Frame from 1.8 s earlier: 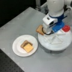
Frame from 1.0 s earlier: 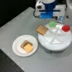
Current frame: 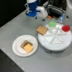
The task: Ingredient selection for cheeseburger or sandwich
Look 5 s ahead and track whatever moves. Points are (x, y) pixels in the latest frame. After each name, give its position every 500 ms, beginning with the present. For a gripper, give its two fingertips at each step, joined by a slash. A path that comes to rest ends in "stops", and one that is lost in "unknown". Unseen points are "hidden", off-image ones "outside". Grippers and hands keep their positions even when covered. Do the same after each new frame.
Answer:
gripper: (37, 19)/(43, 20) (35, 23)/(41, 24) (35, 25)/(41, 25) (36, 28)/(42, 27) (38, 29)/(43, 28) (39, 29)/(44, 27) (38, 30)/(43, 27) (38, 31)/(42, 28) (39, 31)/(43, 28) (40, 30)/(42, 28) (40, 29)/(41, 28)

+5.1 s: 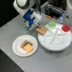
top slice of bread: (42, 29) (40, 28) (36, 28) (31, 29) (28, 33) (27, 37) (27, 39) (27, 41) (26, 42) (26, 42) (25, 42)
gripper: (40, 29)/(41, 28) (38, 28)/(39, 27) (34, 26)/(35, 26) (30, 27)/(30, 27) (27, 33)/(27, 32) (25, 37)/(25, 36) (25, 38)/(25, 38) (25, 40)/(26, 40) (25, 41)/(25, 40) (24, 40)/(25, 40) (24, 40)/(24, 40)

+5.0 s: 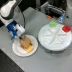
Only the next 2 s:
top slice of bread: (25, 42) (28, 44) (30, 45) stops
gripper: (24, 40)/(24, 40) (23, 42)/(25, 41) (22, 43)/(26, 40) (20, 38)/(24, 36) (23, 30)/(29, 32)

